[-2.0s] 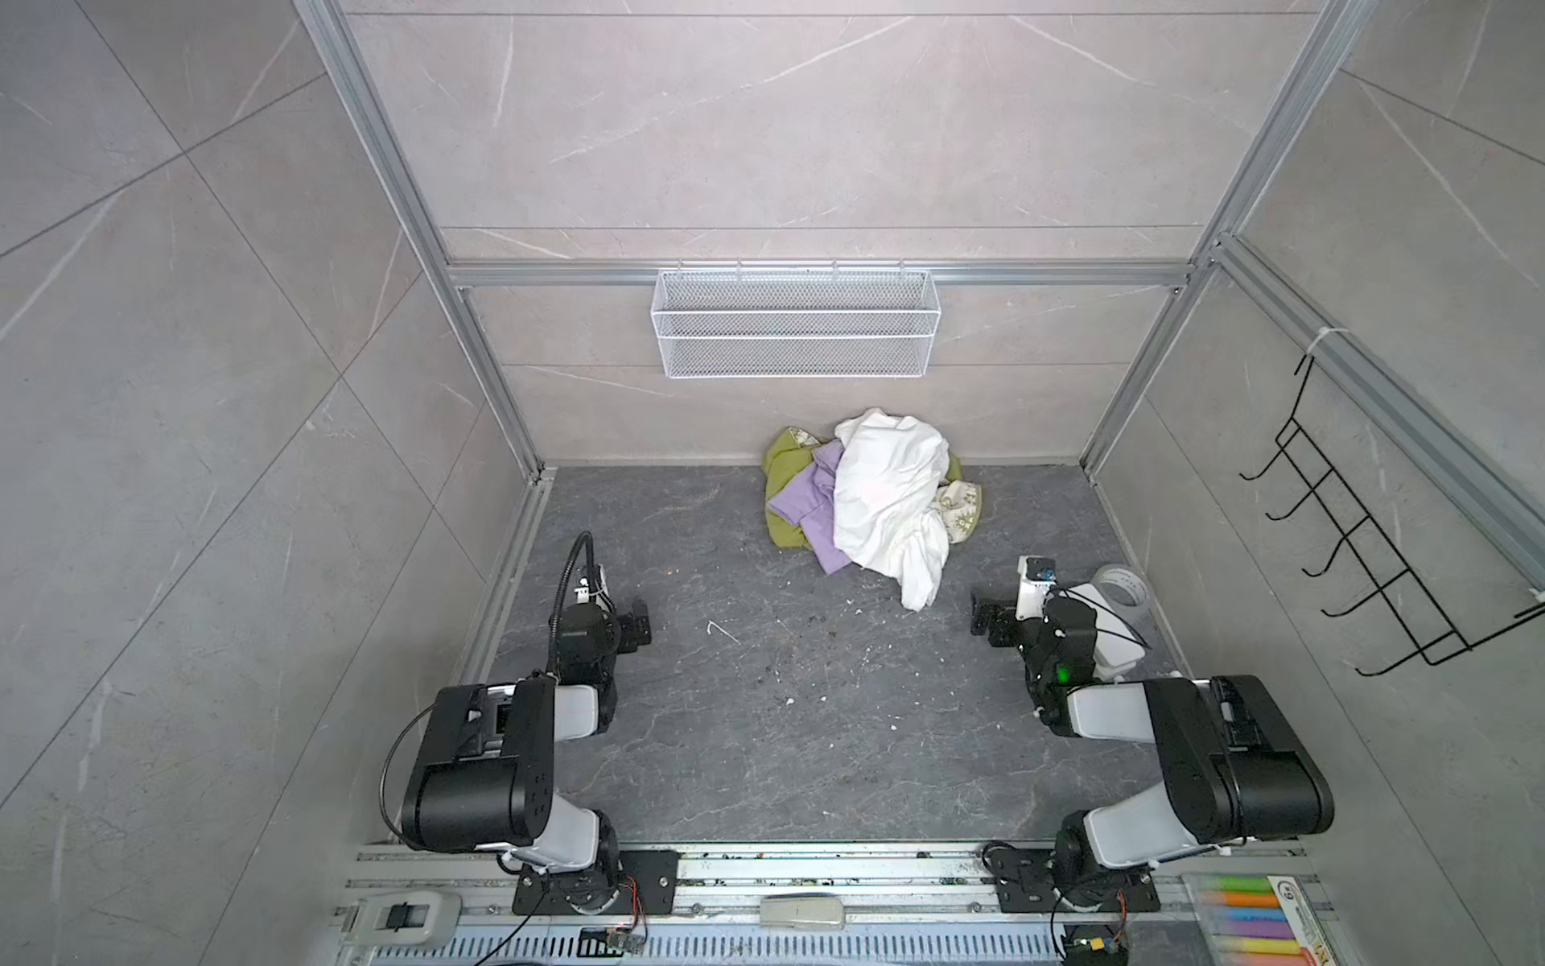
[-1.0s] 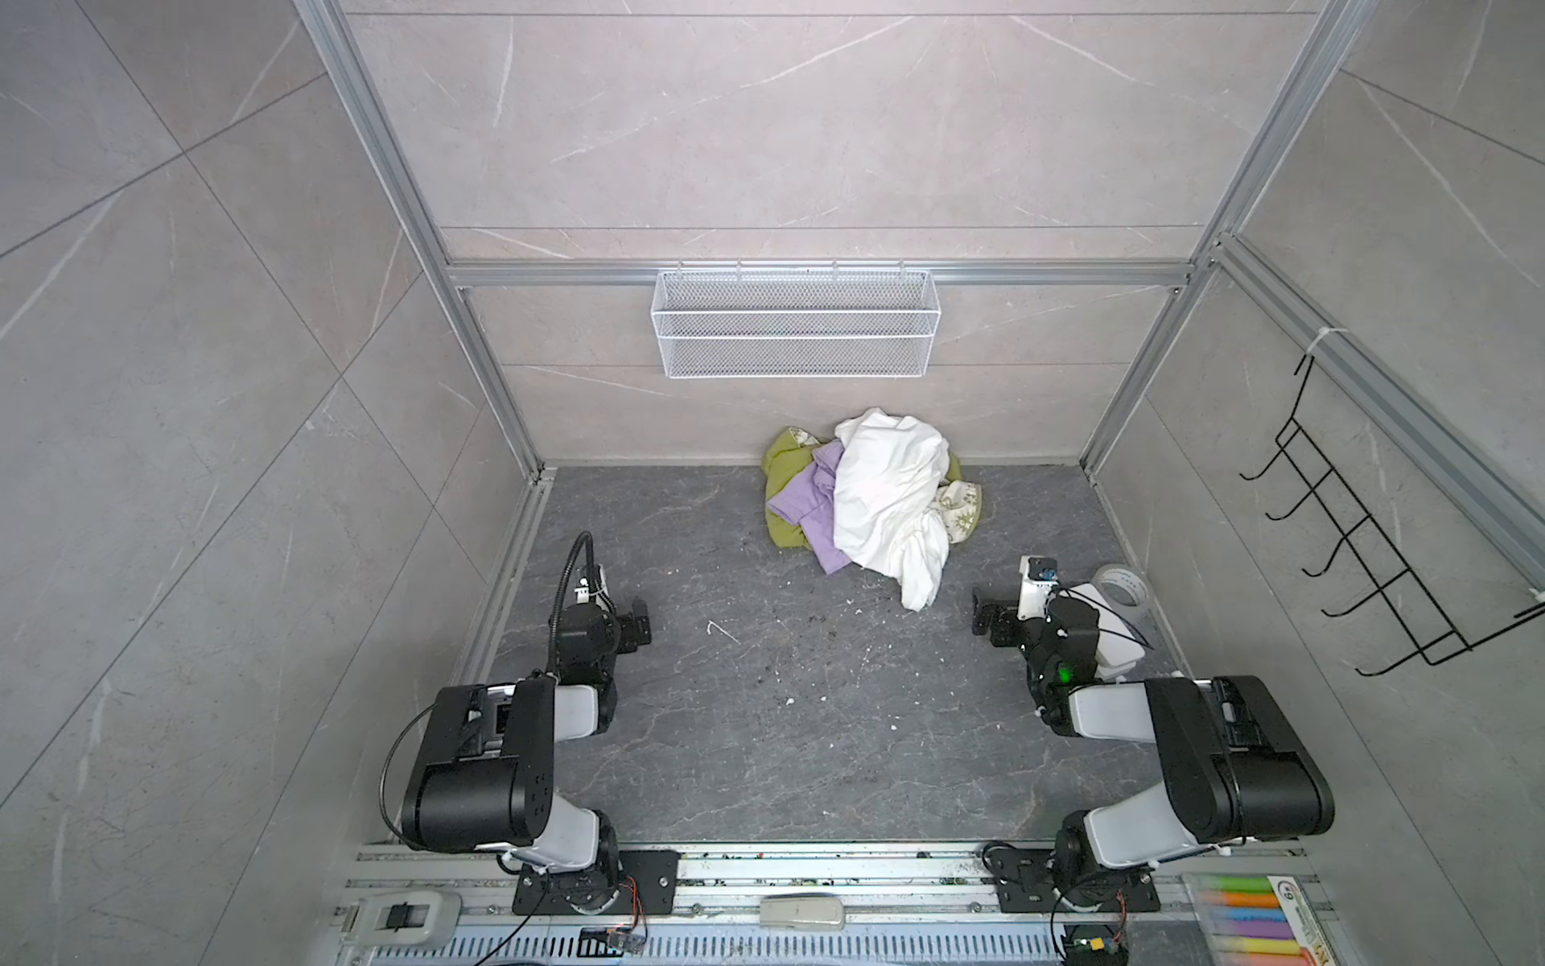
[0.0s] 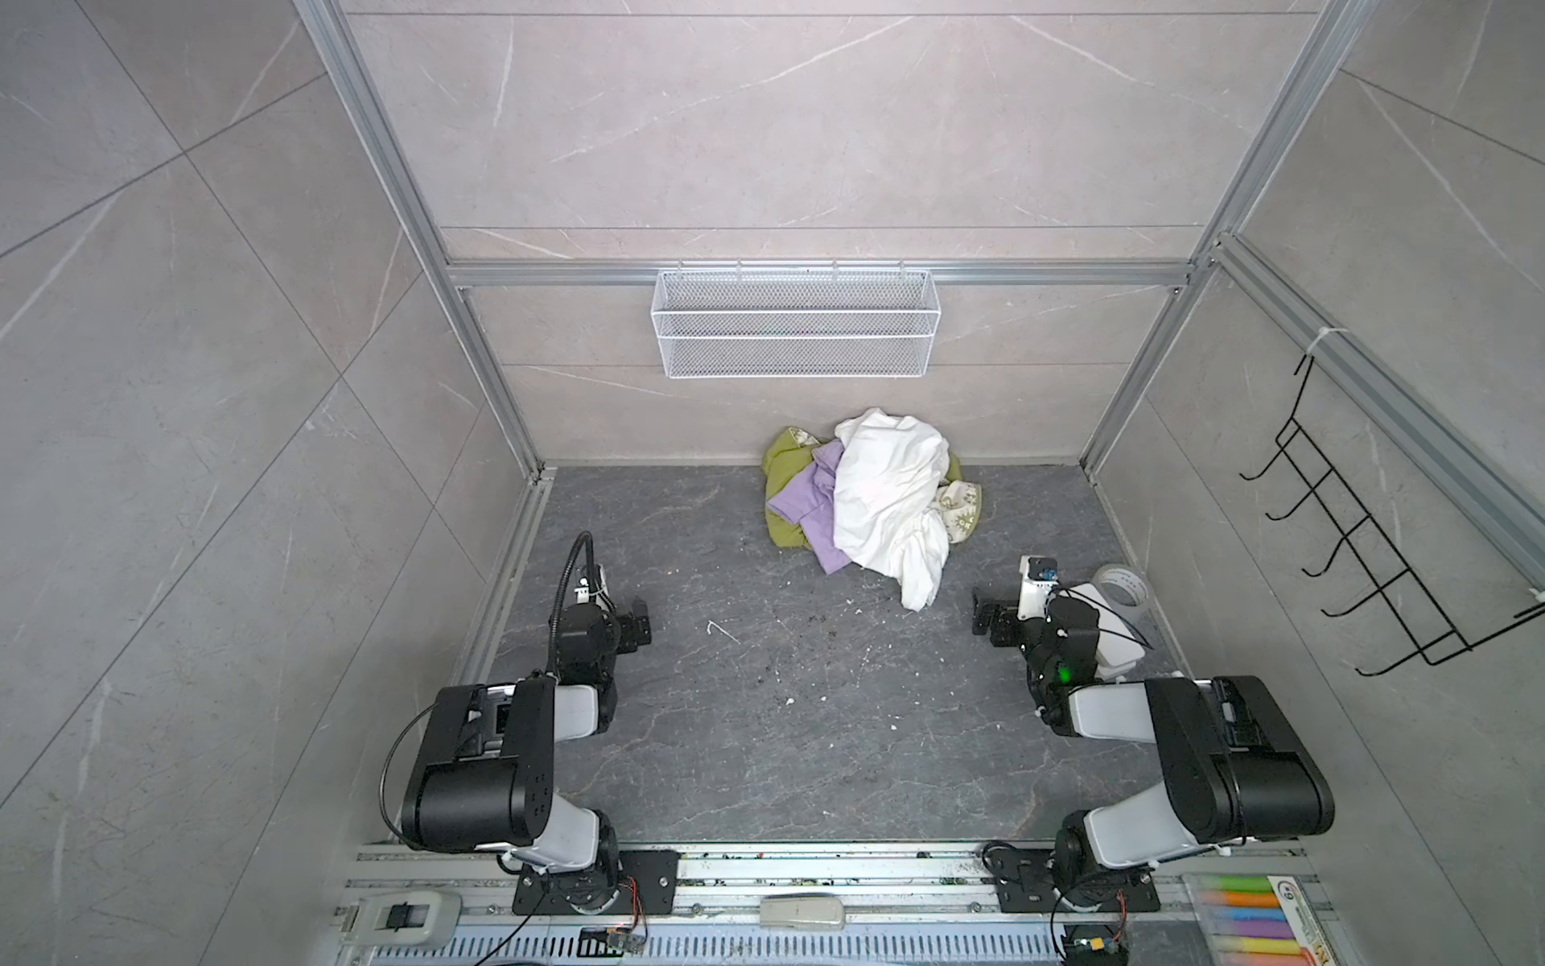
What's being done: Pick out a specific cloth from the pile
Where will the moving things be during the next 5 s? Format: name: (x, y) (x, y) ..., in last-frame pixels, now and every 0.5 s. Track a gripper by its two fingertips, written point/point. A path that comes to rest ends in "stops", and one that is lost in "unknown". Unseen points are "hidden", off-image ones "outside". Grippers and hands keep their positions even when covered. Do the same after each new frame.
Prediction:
left gripper: (645, 604)/(647, 633) (647, 592)/(649, 621) (695, 546)/(698, 577) (776, 518)/(775, 546) (797, 490)/(793, 516) (797, 470)/(805, 496) (803, 462)/(811, 486) (811, 461)/(818, 485) (818, 471)/(823, 493) (828, 485)/(828, 495) (828, 485)/(828, 493)
right gripper: (975, 592)/(973, 625) (975, 580)/(968, 613) (946, 536)/(939, 570) (924, 530)/(918, 566) (904, 521)/(905, 552) (895, 516)/(900, 548) stops

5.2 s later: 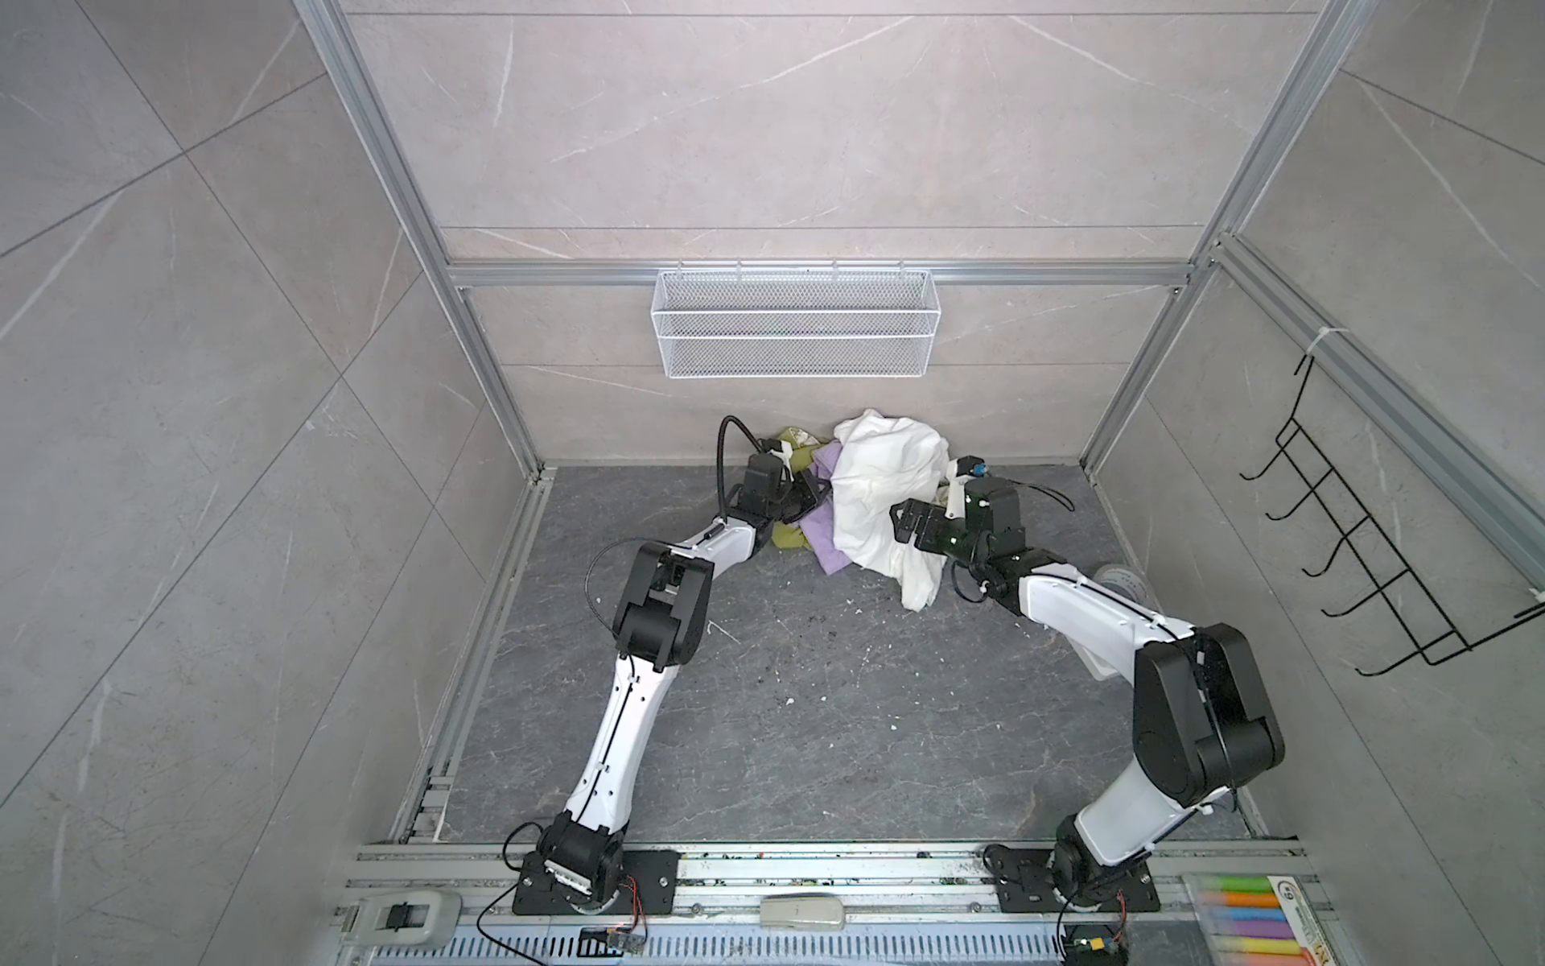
purple cloth: (821, 507) (821, 504) (821, 502) (823, 502) (824, 499) (826, 497) (826, 495) (828, 490) (832, 484) (830, 481) (821, 476)
left gripper: (828, 485)/(828, 493) (829, 473)/(829, 481) (835, 461)/(835, 469) (842, 444)/(842, 452) (844, 429)/(844, 436) (841, 418)/(841, 425) (838, 411)/(838, 419) (833, 398)/(833, 406) (821, 391)/(821, 398) (799, 391)/(799, 398) (770, 391)/(770, 398)

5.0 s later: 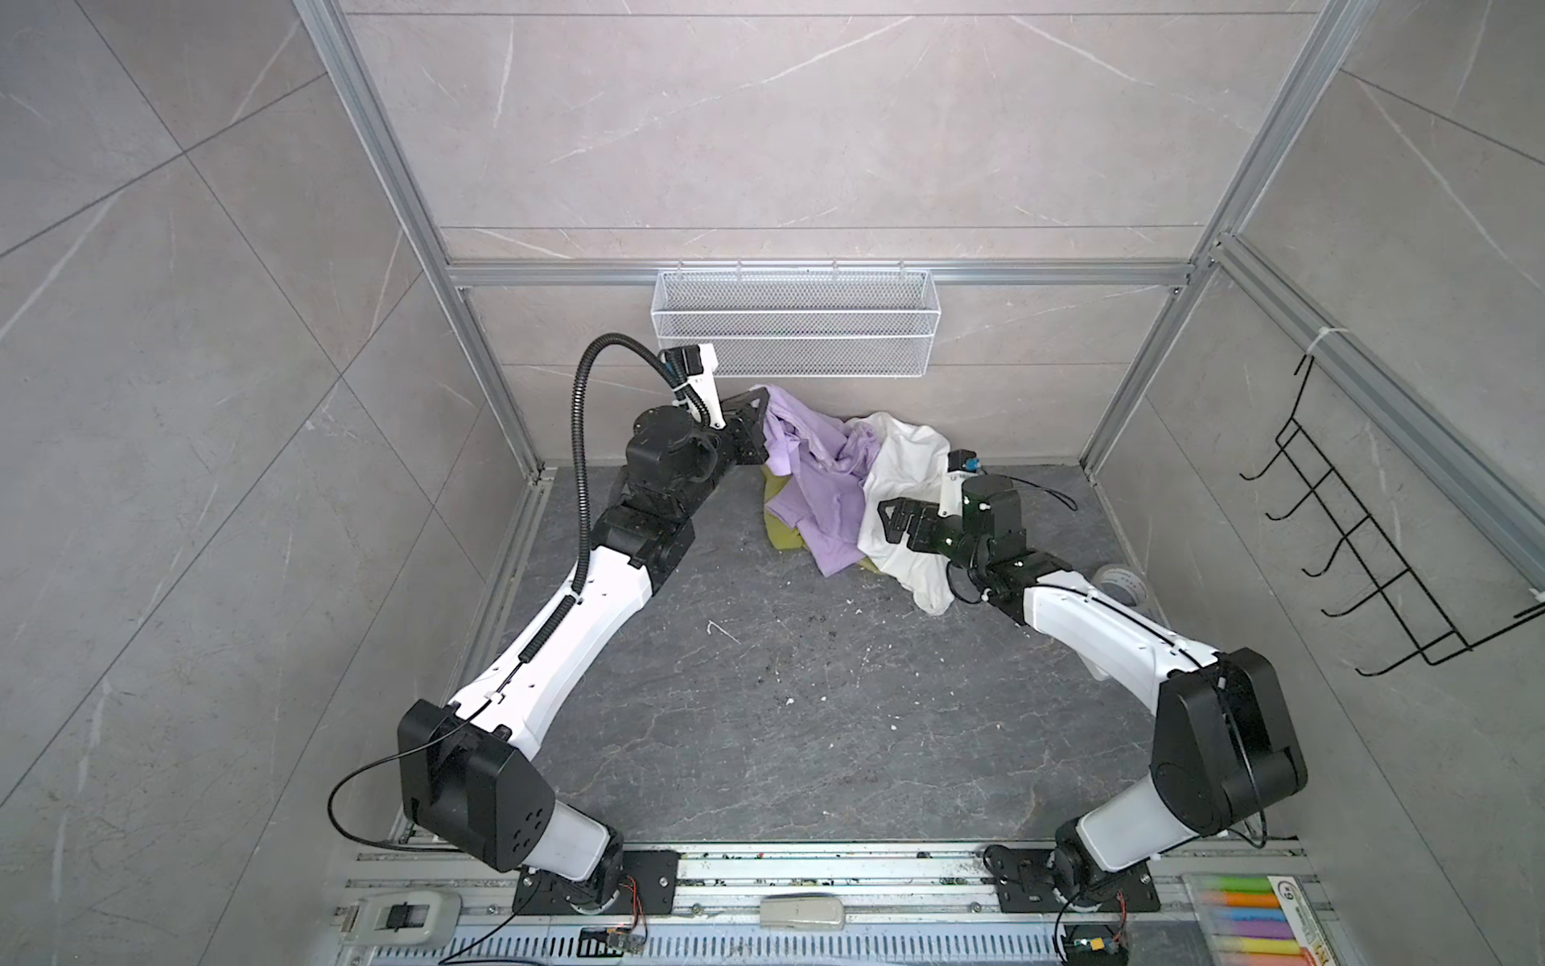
left gripper: (768, 391)/(768, 398) (751, 384)/(751, 391) (751, 388)/(751, 395) (751, 391)/(751, 399) (751, 396)/(751, 404) (752, 404)/(752, 411) (753, 412)/(753, 419) (751, 417)/(751, 424) (746, 420)/(746, 427) (740, 417)/(740, 424) (726, 421)/(726, 429)
right gripper: (879, 505)/(886, 539) (830, 514)/(852, 555) (818, 503)/(837, 538) (806, 492)/(823, 520) (805, 485)/(816, 503) (820, 478)/(825, 487) (831, 465)/(836, 473) (838, 458)/(842, 466) (840, 457)/(842, 464) (840, 452)/(842, 459) (851, 460)/(853, 468)

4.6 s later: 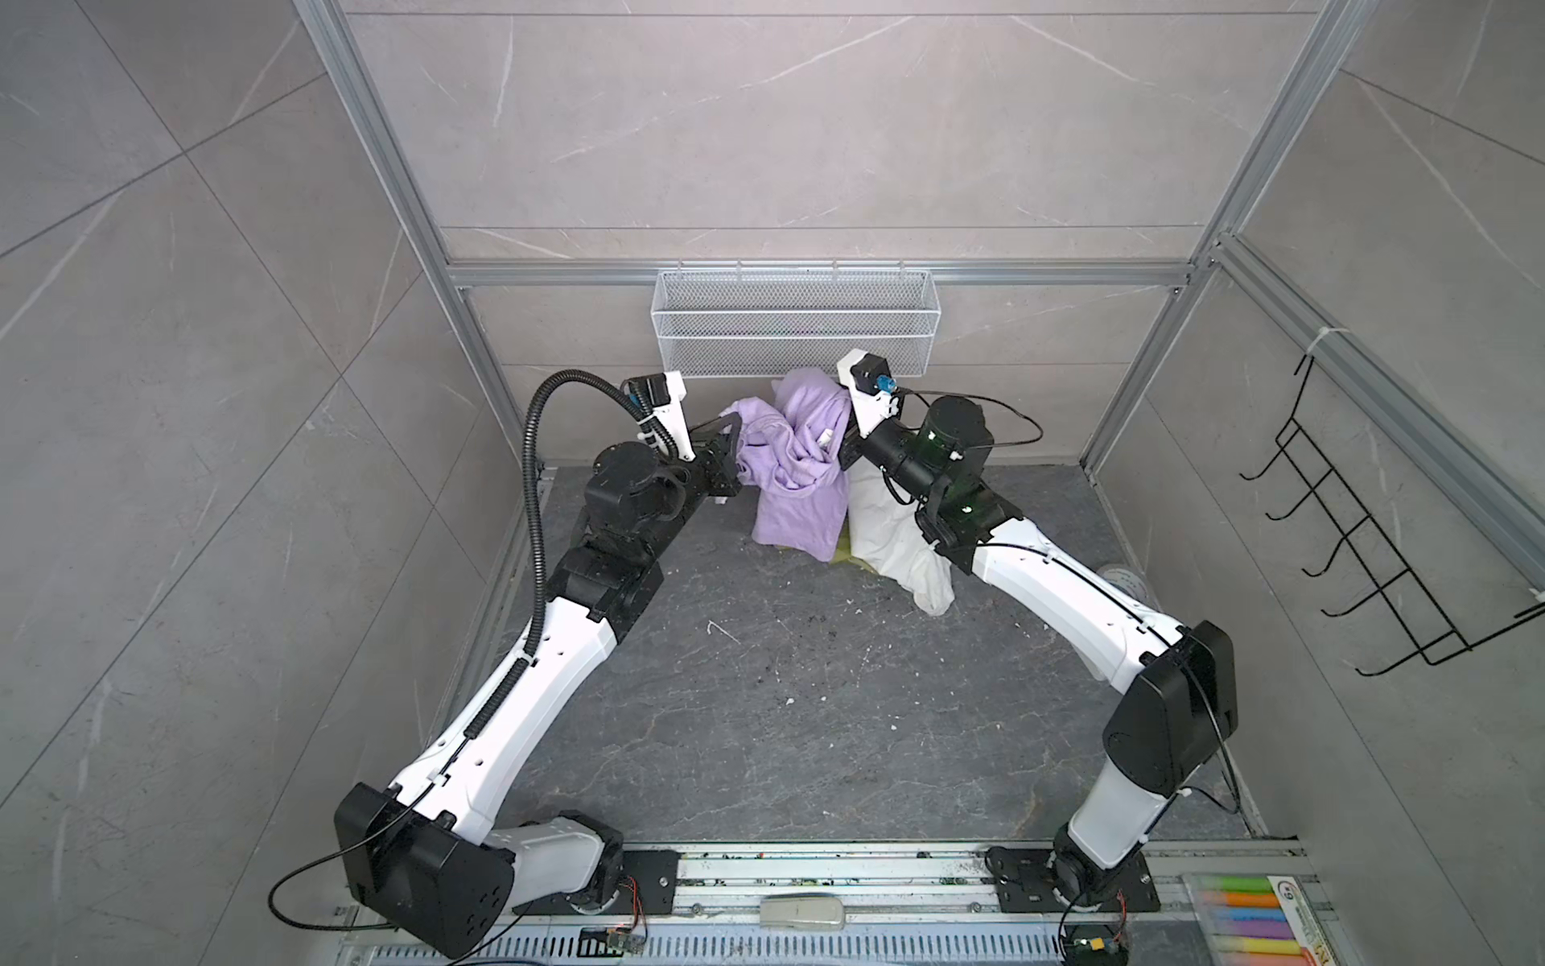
purple cloth: (797, 459) (799, 469) (818, 520) (827, 585) (822, 633) (807, 658) (811, 675) (814, 686) (814, 698) stops
left gripper: (739, 418)/(739, 425) (722, 423)/(722, 430) (722, 480)/(722, 487) (725, 539)/(725, 546) (724, 583)/(724, 591) (721, 612)/(721, 620) (739, 634)/(739, 641) (748, 658)/(748, 665) (750, 675)/(750, 683) (752, 675)/(752, 698) (749, 667)/(749, 700)
right gripper: (840, 452)/(842, 459) (855, 464)/(857, 471) (878, 517)/(880, 524) (883, 578)/(885, 585) (870, 623)/(873, 631) (845, 646)/(847, 654) (848, 669)/(851, 676) (855, 687)/(858, 694) (863, 697)/(865, 706) (861, 699)/(867, 718) (861, 693)/(879, 721)

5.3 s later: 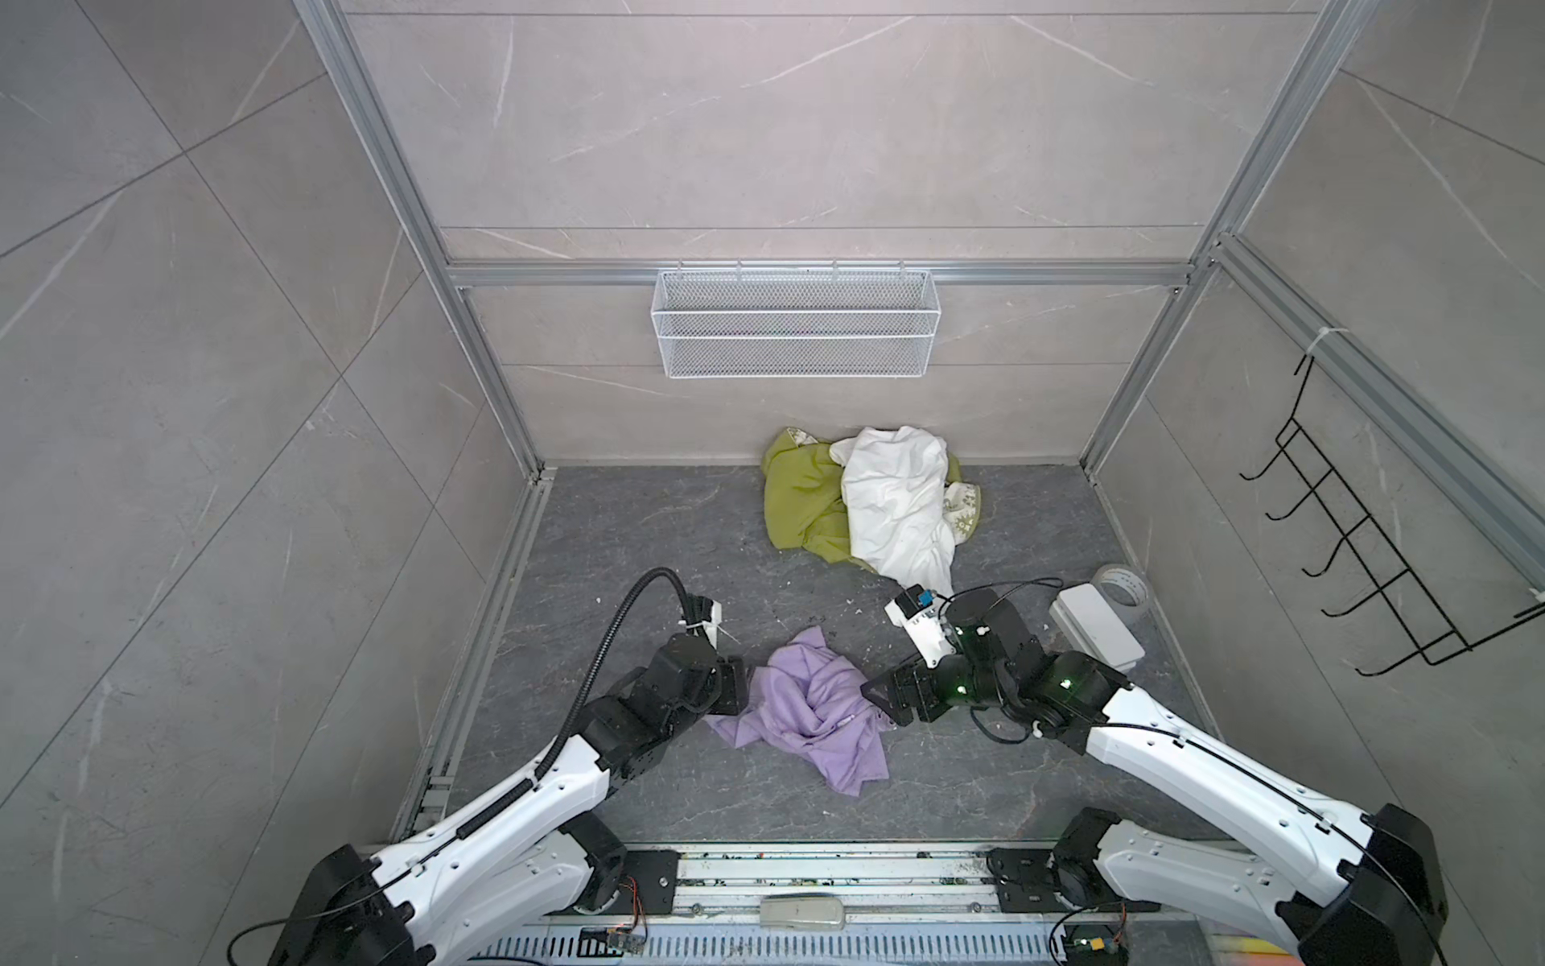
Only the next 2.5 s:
left gripper: (746, 662)/(746, 698) (728, 652)/(729, 689) (669, 644)/(671, 676) (640, 623)/(642, 654) (647, 611)/(649, 640) (647, 606)/(649, 635)
right gripper: (862, 688)/(888, 720) (881, 644)/(905, 680) (931, 633)/(939, 661) (982, 599)/(975, 635) (980, 592)/(973, 625) (975, 589)/(970, 623)

